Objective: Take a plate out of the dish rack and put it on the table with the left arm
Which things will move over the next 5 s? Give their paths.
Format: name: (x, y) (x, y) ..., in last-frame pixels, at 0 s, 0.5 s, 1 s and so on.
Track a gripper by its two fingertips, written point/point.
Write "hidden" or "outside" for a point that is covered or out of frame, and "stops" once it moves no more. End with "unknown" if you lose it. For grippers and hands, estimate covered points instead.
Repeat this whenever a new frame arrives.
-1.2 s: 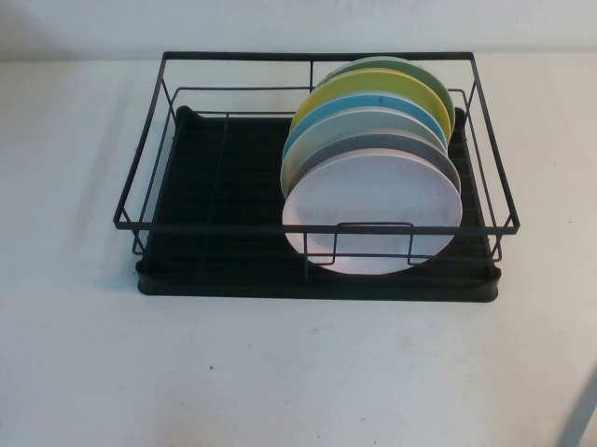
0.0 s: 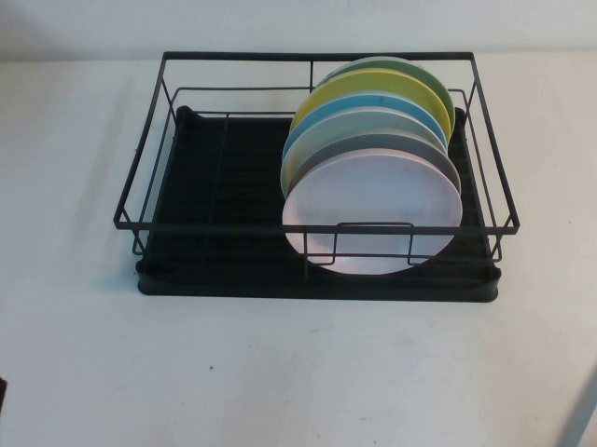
pale pink plate: (372, 211) (372, 211) (372, 211) (372, 211) (372, 211) (374, 211) (365, 228) (347, 256) (330, 283) (326, 345) (324, 377)
robot's left gripper: outside outside (9, 235)/(9, 235) (170, 126)/(171, 128) (323, 126)/(336, 170) (357, 151)/(368, 187) (366, 165)/(369, 173) (351, 4)/(356, 15) (275, 225)/(282, 229) (260, 364)/(266, 362) (243, 351)/(273, 349)

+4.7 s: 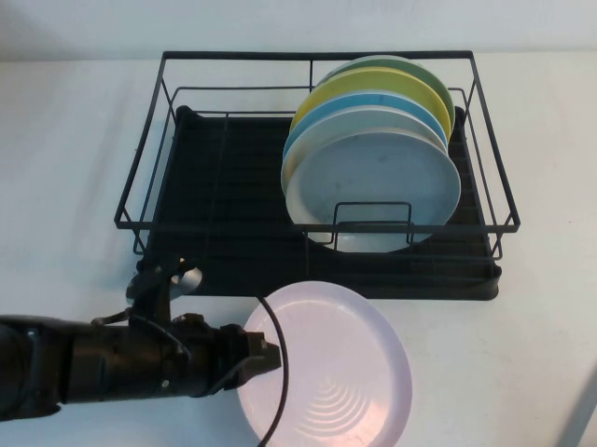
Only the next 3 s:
pale pink plate: (325, 370) (324, 382) stops
robot's left gripper: (268, 360)/(274, 359) (224, 335)/(257, 335) (164, 244)/(165, 244) (144, 373)/(145, 374) (42, 369)/(42, 369) outside outside

